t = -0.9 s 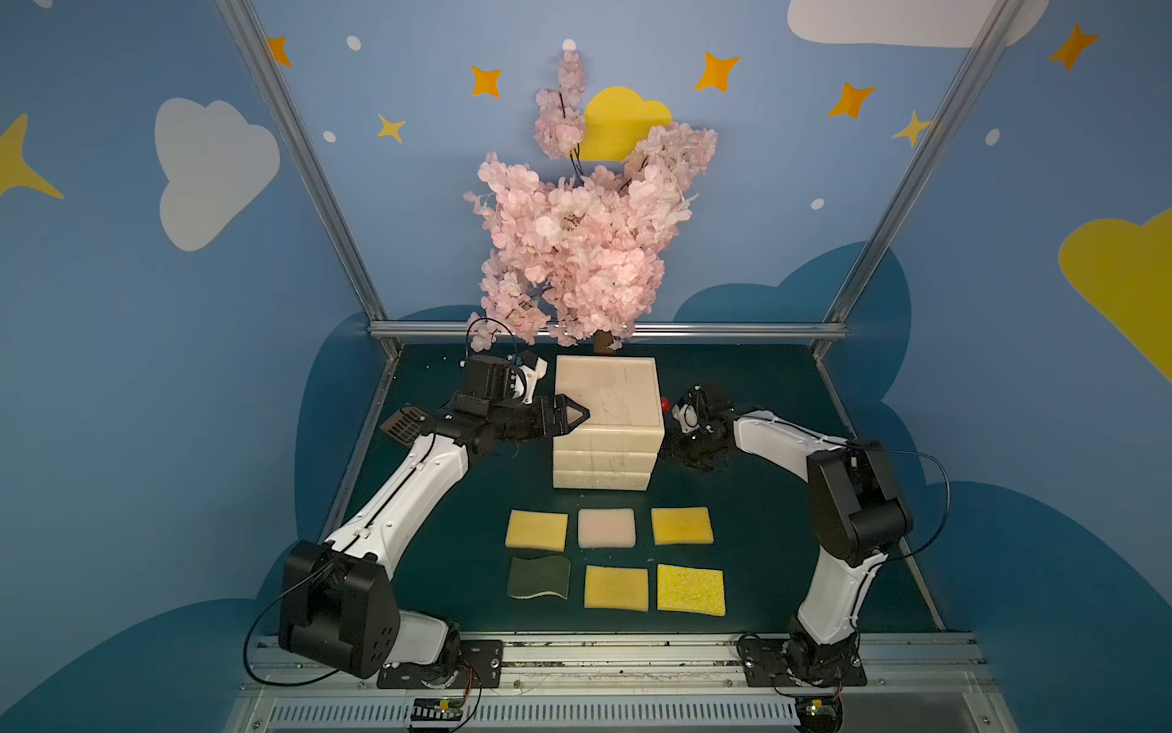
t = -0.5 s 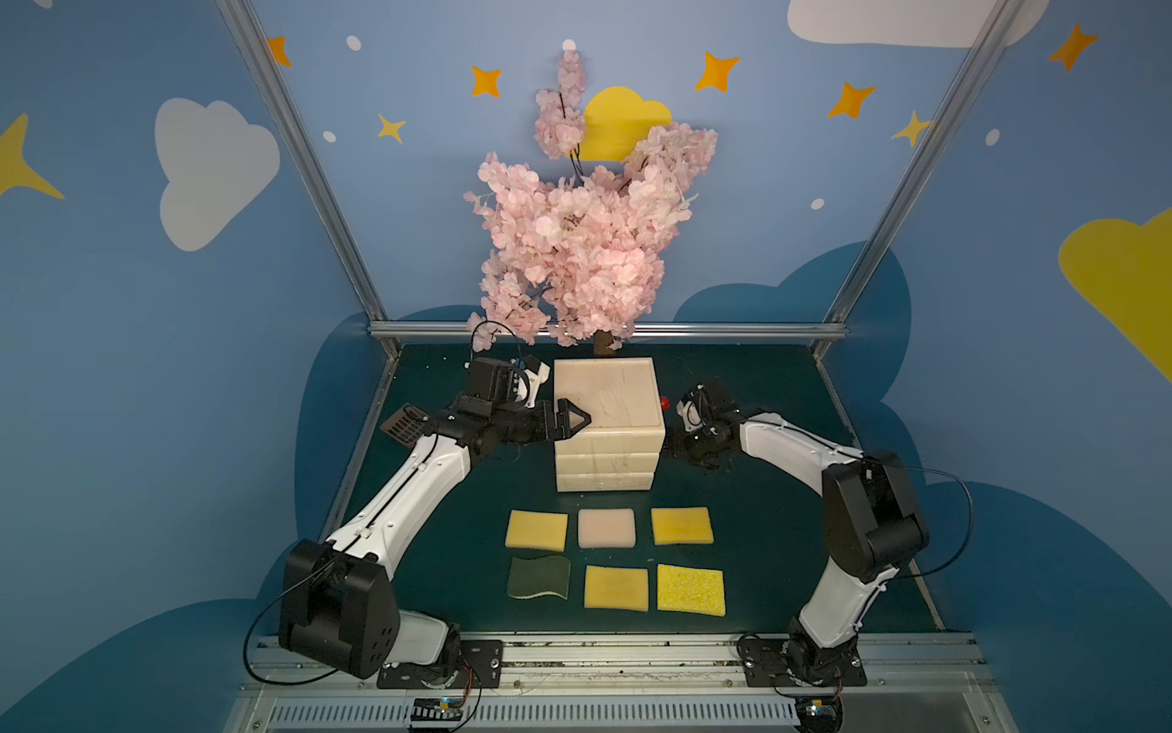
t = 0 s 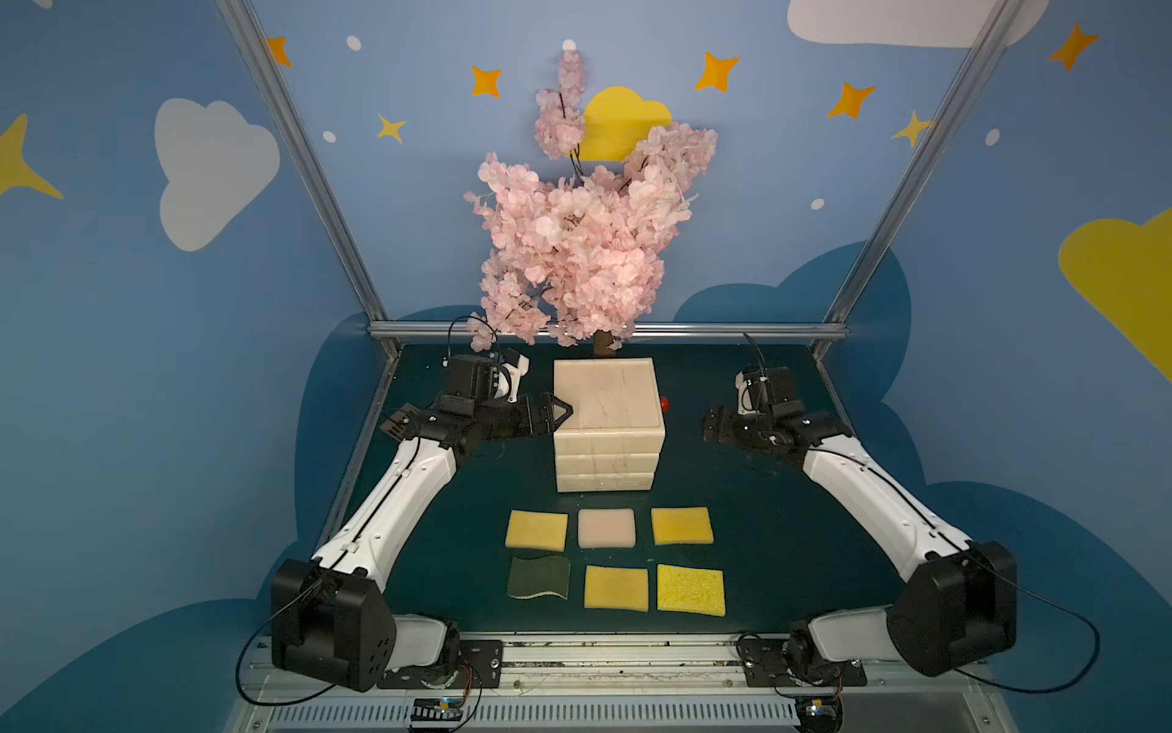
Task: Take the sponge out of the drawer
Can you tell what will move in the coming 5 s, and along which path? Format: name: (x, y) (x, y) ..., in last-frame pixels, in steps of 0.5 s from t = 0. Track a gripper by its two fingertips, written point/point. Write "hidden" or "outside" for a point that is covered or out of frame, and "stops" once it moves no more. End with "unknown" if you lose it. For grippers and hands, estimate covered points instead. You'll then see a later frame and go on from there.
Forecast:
left gripper: (573, 410)/(566, 416) (546, 405)/(542, 416) (516, 446)/(513, 441) (502, 464)/(500, 451) (500, 467)/(498, 452) stops
right gripper: (703, 436)/(705, 418) (747, 460)/(756, 438) (750, 461)/(759, 439) (751, 459)/(760, 437) (751, 454)/(761, 433) (751, 449)/(762, 429) (748, 458)/(758, 437) (743, 475)/(745, 454) (739, 475)/(735, 454) stops

